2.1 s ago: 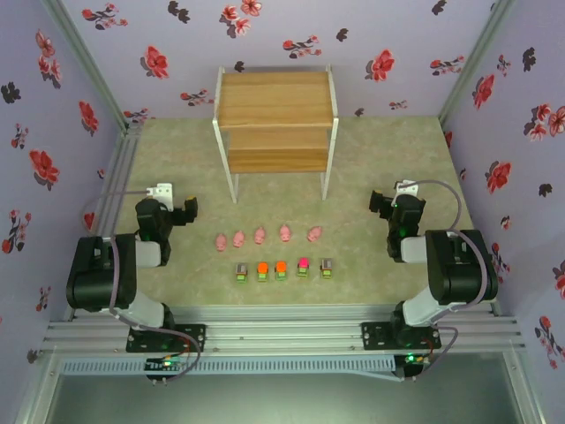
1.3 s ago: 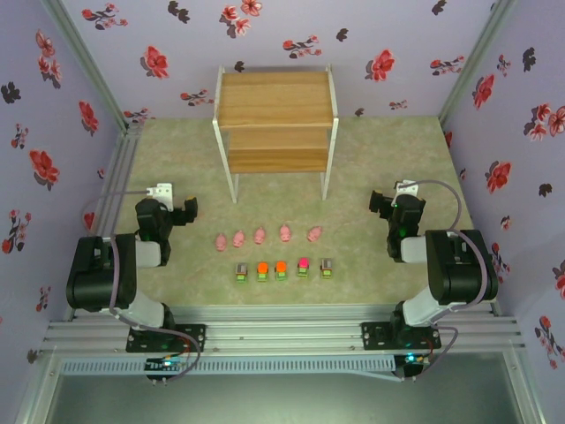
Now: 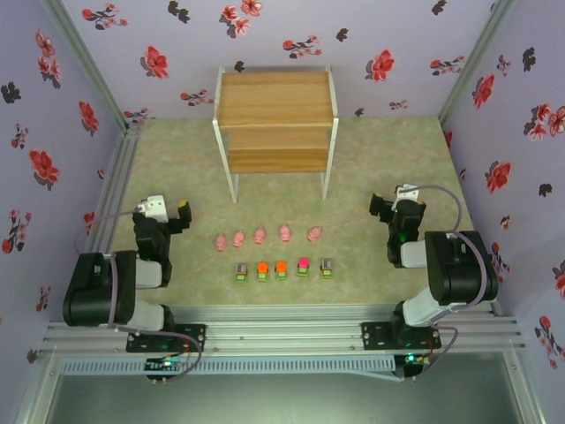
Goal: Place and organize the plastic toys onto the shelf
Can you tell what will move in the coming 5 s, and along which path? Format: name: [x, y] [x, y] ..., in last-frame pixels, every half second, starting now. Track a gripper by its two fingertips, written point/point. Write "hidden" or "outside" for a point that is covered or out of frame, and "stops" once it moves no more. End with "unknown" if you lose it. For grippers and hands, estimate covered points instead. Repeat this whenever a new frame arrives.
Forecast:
robot's left gripper: [150, 204]/[181, 201] [154, 199]/[188, 197] [174, 197]/[209, 201] [190, 193]/[228, 197] [200, 207]/[238, 213] [196, 211]/[234, 216] [196, 213]/[233, 218] [200, 214]/[236, 220] stops
robot's right gripper: [381, 195]/[411, 200] [385, 193]/[416, 200] [392, 191]/[423, 202] [397, 183]/[429, 199] [364, 201]/[401, 208] [327, 229]/[363, 228] [319, 241]/[354, 242] [320, 258]/[343, 258] [318, 265]/[336, 265] [318, 266]/[333, 267] [322, 270]/[334, 271]

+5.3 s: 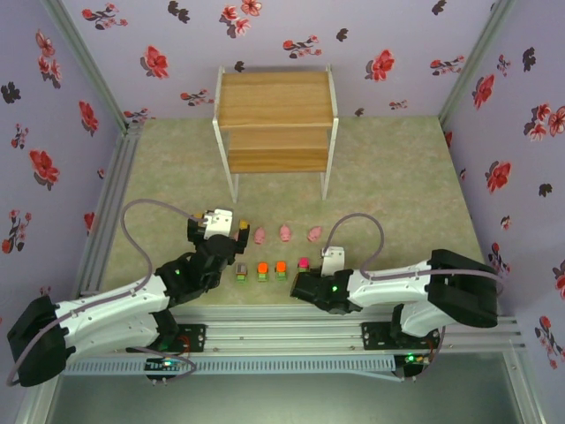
robot's left gripper: [204, 215]/[240, 221] [205, 214]/[240, 220] [206, 215]/[241, 221] [206, 215]/[241, 221] [206, 215]/[241, 220] [207, 215]/[241, 220] [208, 215]/[242, 221] [218, 216]/[251, 225] [229, 219]/[260, 230] stops
robot's right gripper: [322, 272]/[334, 273] [323, 272]/[333, 273] [323, 273]/[331, 273] [324, 272]/[330, 272] [326, 272]/[328, 272] [327, 271]/[327, 271] [329, 260]/[330, 260] [327, 235]/[327, 235] [320, 202]/[320, 202] [313, 179]/[313, 179] [311, 170]/[311, 170]

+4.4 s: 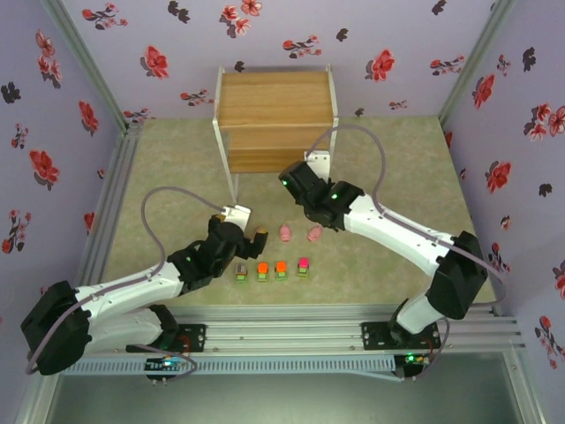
robot's right gripper: [314, 183]/[314, 183] [312, 173]/[312, 173] [308, 164]/[308, 164] [308, 161]/[308, 161] [310, 161]/[310, 161] [311, 161]/[313, 161] [310, 160]/[315, 160] [308, 159]/[316, 160] [303, 159]/[313, 159] [304, 172]/[314, 172] [306, 195]/[317, 195]

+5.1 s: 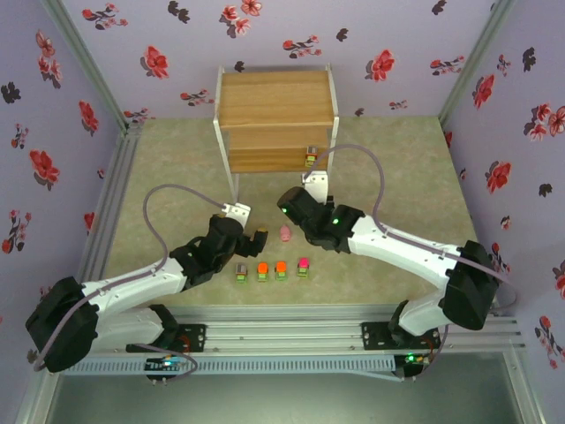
robot's left gripper: [231, 218]/[261, 229] [244, 223]/[272, 236] stops
robot's right gripper: [306, 199]/[316, 199] [304, 228]/[314, 228] [299, 254]/[309, 254] [300, 265]/[310, 265] [299, 267]/[309, 268] [299, 269]/[307, 270] [299, 271]/[306, 271] [301, 271]/[308, 272] stops

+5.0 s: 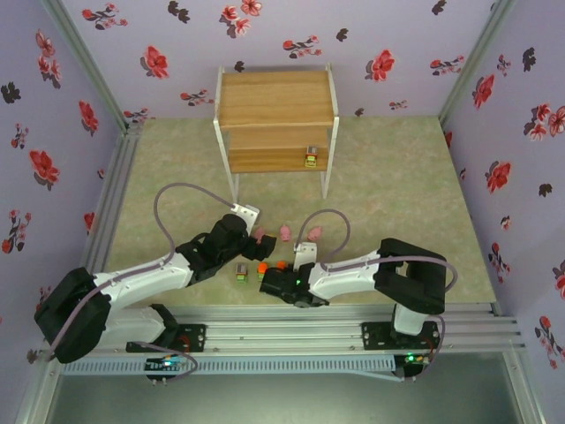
robot's right gripper: [303, 267]/[305, 268] [310, 259]/[312, 259] [312, 241]/[314, 241] [309, 226]/[311, 226] [305, 208]/[308, 208] [303, 186]/[305, 186] [299, 174]/[301, 174] [297, 168]/[299, 168] [294, 163]/[296, 163] [293, 160]/[295, 160] [294, 157]/[295, 157]

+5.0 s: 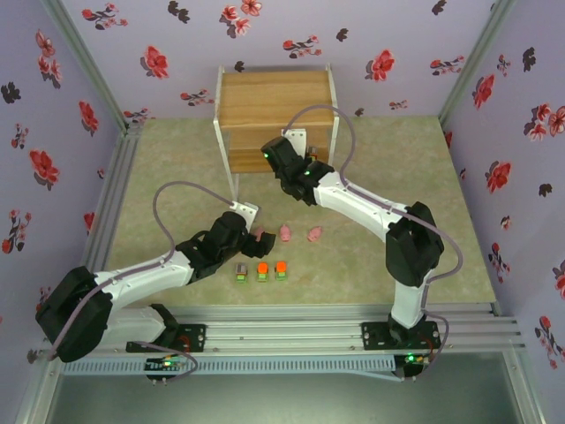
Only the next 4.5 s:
green toy truck with pink top: hidden hidden hidden hidden hidden hidden [283, 208] [278, 213] [275, 216] [273, 216]
robot's left gripper: [243, 222]/[270, 233] [243, 222]/[270, 233] [243, 222]/[270, 233] [241, 221]/[269, 231] [239, 217]/[265, 224] [244, 218]/[268, 223] [249, 220]/[272, 226] [249, 220]/[272, 226] [245, 219]/[269, 224] [241, 216]/[266, 221]
robot's right gripper: [294, 157]/[296, 157] [294, 155]/[296, 155] [295, 156]/[297, 156] [305, 167]/[307, 167] [300, 194]/[303, 195] [295, 203]/[297, 204] [288, 201]/[290, 202] [283, 206]/[285, 207] [280, 212]/[282, 212] [277, 217]/[278, 217]

